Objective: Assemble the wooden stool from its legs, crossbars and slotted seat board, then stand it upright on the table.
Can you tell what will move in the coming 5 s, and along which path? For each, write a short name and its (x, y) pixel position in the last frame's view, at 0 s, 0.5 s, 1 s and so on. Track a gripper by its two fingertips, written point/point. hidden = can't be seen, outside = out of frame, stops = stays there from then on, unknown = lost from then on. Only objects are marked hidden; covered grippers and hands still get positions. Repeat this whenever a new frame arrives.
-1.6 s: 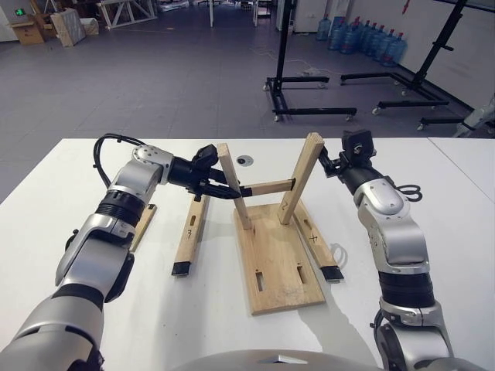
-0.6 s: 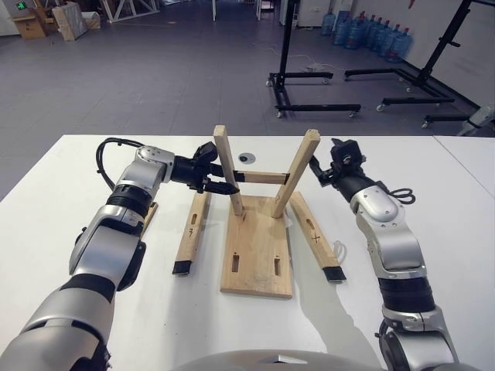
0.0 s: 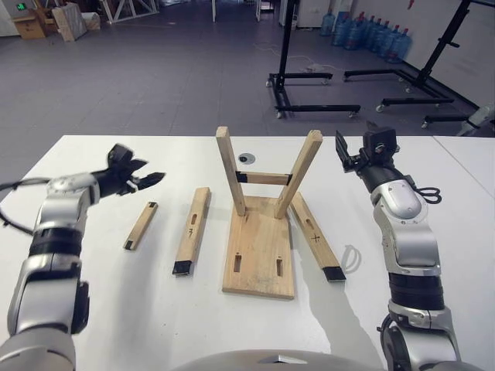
short wooden crossbar: (141, 226) (139, 215) (136, 204) (151, 191) (231, 172) (250, 174) (258, 175) (295, 177) (325, 198) (326, 206) (324, 206)
left gripper: (148, 162)/(166, 174) (141, 173)/(157, 181) (134, 185)/(149, 188) (144, 190)/(158, 191) (224, 167)/(236, 178) (245, 168)/(255, 180) (242, 170)/(253, 183) (226, 177)/(241, 191) (195, 173)/(215, 180) (189, 169)/(210, 173) (189, 169)/(210, 174)
right gripper: (336, 130)/(367, 121) (333, 132)/(364, 125) (329, 135)/(360, 130) (314, 139)/(343, 136) (259, 151)/(273, 150) (251, 152)/(261, 153) (262, 151)/(273, 152) (306, 155)/(317, 155) (329, 176)/(341, 175) (328, 185)/(340, 183) (324, 185)/(337, 185)

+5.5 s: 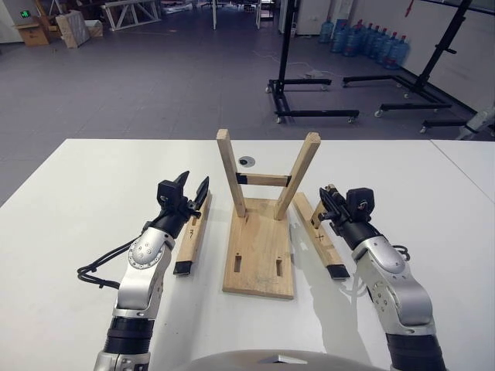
short wooden crossbar: (323, 206) (327, 206) (328, 205) (329, 205) (329, 205) (327, 206) (325, 206) (324, 206) (322, 206) (348, 175) (366, 120)
wooden leg marked 4: (320, 235) (323, 233) (323, 233) (323, 233) (323, 233) (323, 233) (323, 233) (322, 232) (320, 232) (331, 196) (306, 128)
left gripper: (189, 171)/(209, 176) (190, 171)/(209, 176) (192, 175)/(211, 181) (187, 183)/(207, 188) (190, 192)/(209, 196) (191, 194)/(210, 198) (192, 194)/(210, 199) (194, 198)/(213, 202) (197, 202)/(215, 206) (204, 198)/(222, 203) (228, 196)/(238, 202)
right gripper: (320, 188)/(333, 187) (323, 188)/(336, 188) (317, 201)/(336, 200) (319, 178)/(340, 173) (327, 133)/(353, 127) (340, 122)/(366, 120) (354, 120)/(379, 124) (339, 169)/(362, 169) (324, 218)/(344, 213) (325, 214)/(346, 214) (307, 172)/(328, 162)

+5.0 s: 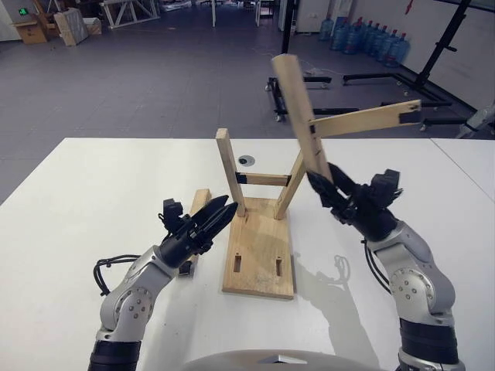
short wooden crossbar: (366, 120) (303, 167) (277, 189) (278, 189) (271, 189) (259, 195) (263, 214) (269, 225) (274, 228) (276, 233) (278, 238)
wooden leg marked 4: (306, 128) (252, 186) (234, 216) (234, 216) (229, 214) (213, 204) (218, 215) (225, 223) (229, 225) (230, 230) (231, 236)
left gripper: (228, 196)/(238, 202) (226, 188)/(234, 197) (234, 186)/(234, 197) (232, 192)/(233, 199) (226, 189)/(227, 196) (219, 184)/(222, 196) (228, 195)/(229, 210) (235, 205)/(236, 222) (238, 211)/(242, 232) (235, 221)/(240, 244) (231, 233)/(236, 257)
right gripper: (307, 172)/(328, 162) (274, 228)/(283, 212) (261, 253)/(268, 234) (261, 253)/(268, 234) (258, 258)/(262, 235) (308, 227)/(314, 210) (318, 222)/(325, 208) (313, 228)/(320, 214) (304, 236)/(312, 220) (296, 245)/(306, 228) (288, 255)/(299, 237)

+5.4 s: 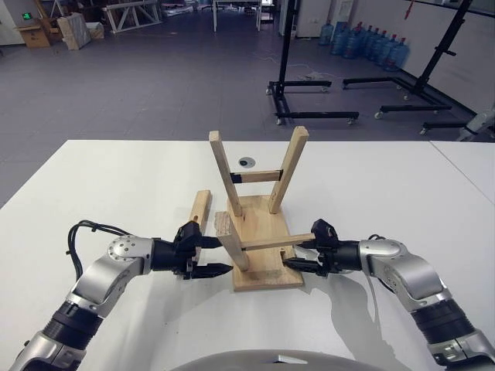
wooden stool seat with two legs and crossbar attached: (261, 215) (256, 210) (254, 211) stops
short wooden crossbar: (279, 242) (272, 234) (265, 235) (263, 236) (263, 236) (263, 236) (263, 236) (263, 236) (263, 236) (261, 238) (256, 237)
wooden leg marked 4: (232, 241) (227, 235) (220, 233) (217, 233) (217, 233) (217, 233) (217, 233) (217, 233) (216, 233) (214, 233) (209, 232)
wooden leg marked 3: (192, 231) (192, 231) (192, 230) (187, 226) (184, 205) (204, 144) (245, 145) (252, 152) (268, 166) (315, 209) (312, 226)
left gripper: (227, 242)/(233, 267) (188, 213)/(209, 231) (187, 225)/(206, 234) (179, 223)/(197, 228) (173, 206)/(190, 210) (186, 153)/(203, 162) (219, 156)/(227, 171) (227, 161)/(233, 178) (223, 160)/(226, 177) (183, 147)/(191, 166) (194, 161)/(205, 179)
right gripper: (282, 262)/(294, 243) (277, 253)/(289, 236) (271, 254)/(286, 238) (267, 254)/(283, 238) (271, 235)/(288, 224) (285, 177)/(293, 167) (265, 135)/(271, 126) (255, 136)/(251, 128) (266, 152)/(265, 143) (307, 203)/(308, 189) (302, 229)/(302, 208)

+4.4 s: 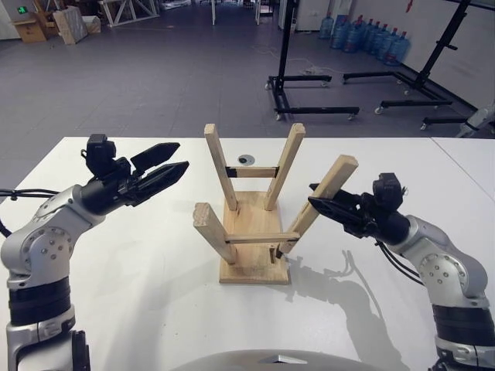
wooden stool seat with two legs and crossbar attached: (253, 211) (251, 212) (251, 213) (252, 213) (250, 212) (251, 211) (252, 211) (255, 208) (258, 204) (257, 201) (257, 199)
short wooden crossbar: (262, 238) (257, 238) (255, 237) (255, 236) (255, 235) (256, 234) (257, 233) (263, 228) (270, 223) (276, 220) (279, 218)
wooden leg marked 4: (215, 233) (210, 232) (208, 232) (208, 231) (208, 230) (209, 229) (210, 229) (218, 227) (227, 224) (234, 222) (239, 221)
wooden leg marked 3: (316, 206) (313, 223) (313, 235) (314, 231) (309, 224) (305, 227) (301, 230) (305, 225) (312, 217) (316, 211) (317, 207)
left gripper: (180, 144)/(189, 163) (192, 158)/(202, 176) (200, 165)/(212, 184) (203, 162)/(214, 183) (203, 161)/(214, 182) (204, 160)/(215, 182) (205, 159)/(216, 182) (213, 157)/(228, 178) (224, 155)/(242, 174) (233, 156)/(254, 176) (238, 154)/(260, 174)
right gripper: (308, 198)/(309, 185) (303, 224)/(303, 204) (302, 244)/(300, 219) (304, 241)/(301, 217) (301, 229)/(299, 209) (296, 234)/(295, 213) (292, 240)/(290, 218) (302, 224)/(305, 199) (315, 202)/(324, 175) (319, 162)/(335, 134) (290, 179)/(303, 151)

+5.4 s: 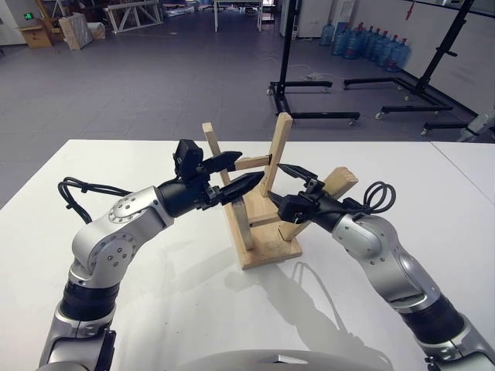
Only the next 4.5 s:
wooden stool seat with two legs and crossbar attached: (257, 198) (262, 197) (259, 196) (260, 195) (258, 194) (256, 193) (256, 193) (255, 193) (251, 190) (249, 188)
short wooden crossbar: (282, 216) (283, 216) (280, 215) (279, 213) (277, 212) (274, 212) (274, 212) (273, 211) (269, 207) (264, 204)
wooden leg marked 4: (242, 220) (244, 219) (241, 219) (240, 217) (237, 215) (234, 212) (234, 212) (234, 211) (232, 210) (227, 206)
wooden leg marked 3: (318, 204) (322, 203) (320, 204) (320, 203) (318, 201) (316, 201) (316, 201) (314, 200) (307, 195) (303, 195)
left gripper: (242, 153)/(265, 173) (246, 151)/(268, 170) (243, 149)/(264, 171) (248, 145)/(268, 168) (247, 141)/(268, 163) (235, 133)/(255, 152) (229, 133)/(250, 146) (241, 145)/(261, 158) (239, 143)/(259, 157) (232, 137)/(252, 150)
right gripper: (268, 192)/(277, 165) (305, 147)/(336, 117) (384, 165)/(391, 151) (361, 178)/(367, 163) (346, 186)/(351, 171) (345, 185)/(350, 169) (347, 183)/(351, 167) (343, 183)/(347, 167) (332, 181)/(338, 166) (325, 183)/(332, 169)

